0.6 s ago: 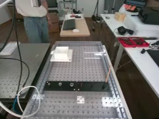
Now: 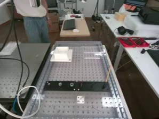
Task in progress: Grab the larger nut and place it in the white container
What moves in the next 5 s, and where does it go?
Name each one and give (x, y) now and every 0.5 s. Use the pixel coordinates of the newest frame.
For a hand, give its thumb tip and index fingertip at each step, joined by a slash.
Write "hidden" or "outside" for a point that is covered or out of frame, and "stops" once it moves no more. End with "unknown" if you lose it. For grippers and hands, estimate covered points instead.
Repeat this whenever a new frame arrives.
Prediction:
five-fingered robot hand: outside outside outside (58, 47)/(75, 42) (57, 61)/(70, 58) (55, 75)/(65, 74) (57, 82)/(64, 83) (57, 83)/(63, 83) stops
human hand in black glove on the left: outside outside outside outside outside (24, 18)/(27, 18) (24, 19)/(27, 19) (24, 20)/(27, 20) (24, 20)/(27, 21) stops
bare human hand on the right: (50, 25)/(49, 28) outside outside outside outside (45, 24)/(45, 27) (44, 24)/(45, 27) (44, 24)/(45, 27) (44, 24)/(45, 27) (44, 24)/(44, 27) (44, 25)/(44, 28)

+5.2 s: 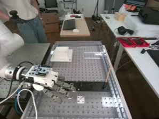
five-fingered robot hand: (58, 84)/(62, 84) (58, 84)/(62, 84) (58, 84)/(62, 84) (58, 84)/(63, 84) (61, 77)/(65, 76) (64, 63)/(68, 61) (64, 51)/(68, 49) (62, 50)/(67, 48) (62, 49)/(69, 47) (62, 42)/(73, 34) (60, 42)/(73, 33)
human hand in black glove on the left: (24, 21)/(27, 22) (24, 21)/(28, 22) (25, 21)/(28, 22) (25, 21)/(28, 22) (26, 16)/(30, 17) (28, 12)/(32, 12) (30, 11)/(34, 10) (30, 11)/(34, 11) (29, 7)/(33, 6) outside outside
bare human hand on the right: (44, 25)/(44, 28) (44, 25)/(44, 28) (44, 25)/(44, 28) (44, 25)/(44, 28) (44, 25)/(44, 28) (43, 24)/(43, 27) (43, 24)/(43, 27) (42, 23)/(43, 26) (56, 20)/(56, 23) (68, 22)/(70, 24) (65, 20)/(67, 22)

